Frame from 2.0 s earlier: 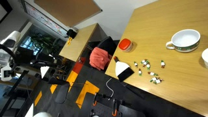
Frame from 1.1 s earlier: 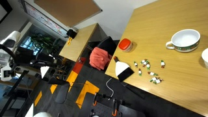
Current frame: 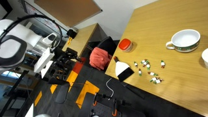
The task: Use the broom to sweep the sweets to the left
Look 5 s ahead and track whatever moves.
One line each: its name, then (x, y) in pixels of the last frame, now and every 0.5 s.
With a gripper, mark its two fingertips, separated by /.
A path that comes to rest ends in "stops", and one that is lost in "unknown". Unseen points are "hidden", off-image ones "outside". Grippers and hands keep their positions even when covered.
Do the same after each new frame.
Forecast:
gripper: (81, 60)/(73, 68) (93, 61)/(85, 70) (95, 59)/(86, 68) (103, 57)/(96, 65) (109, 59)/(101, 66) (112, 58)/(105, 65) (113, 57)/(106, 64) (113, 59)/(107, 65) (116, 58)/(109, 64) (118, 58)/(112, 65) (119, 58)/(113, 64)

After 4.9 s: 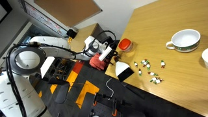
white hand broom with black bristles: (123, 70) (123, 70) (123, 70) (123, 70) (123, 70) (123, 70) (123, 69) (122, 67) (122, 65) stops
gripper: (119, 58)/(113, 64) (120, 57)/(114, 63) (119, 57)/(114, 63) (119, 57)/(113, 63) (120, 58)/(114, 64) (121, 59)/(115, 65) (120, 61)/(117, 64) (120, 61)/(117, 64) (117, 57)/(115, 59) (114, 54)/(112, 57) (112, 53)/(110, 56)

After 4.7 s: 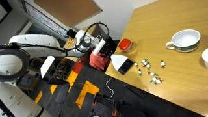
white hand broom with black bristles: (120, 63) (124, 65) (127, 66) (133, 69) (145, 75) (149, 77) (151, 77) (156, 75) (156, 72) (146, 65) (137, 62)
wrapped sweet: (163, 64) (163, 64) (163, 64) (163, 64) (163, 64) (163, 64) (163, 64) (163, 64) hidden (158, 60) hidden
wrapped sweet: (154, 79) (154, 79) (154, 79) (154, 79) hidden hidden hidden hidden (154, 79) (146, 75) hidden
wrapped sweet: (158, 81) (158, 81) (158, 81) (158, 81) (158, 81) hidden hidden hidden (158, 81) (151, 76) (143, 75)
gripper: (113, 54)/(111, 57) (112, 52)/(110, 55) (113, 53)/(111, 56) (121, 58)/(118, 62) (130, 62)/(127, 67) (133, 64)/(130, 69) (135, 63)/(132, 68) (141, 62)/(139, 67) (142, 60)/(139, 64) (133, 55)/(131, 60) (123, 55)/(121, 58)

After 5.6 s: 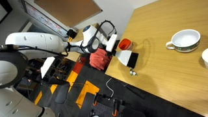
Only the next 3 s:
white hand broom with black bristles: (126, 58) (127, 55) (128, 51) (143, 61) (156, 71) (160, 73) (164, 75)
gripper: (116, 52)/(114, 55) (115, 50)/(114, 53) (115, 45)/(114, 49) (128, 48)/(126, 53) (141, 59)/(138, 63) (148, 63)/(145, 67) (152, 63)/(149, 66)

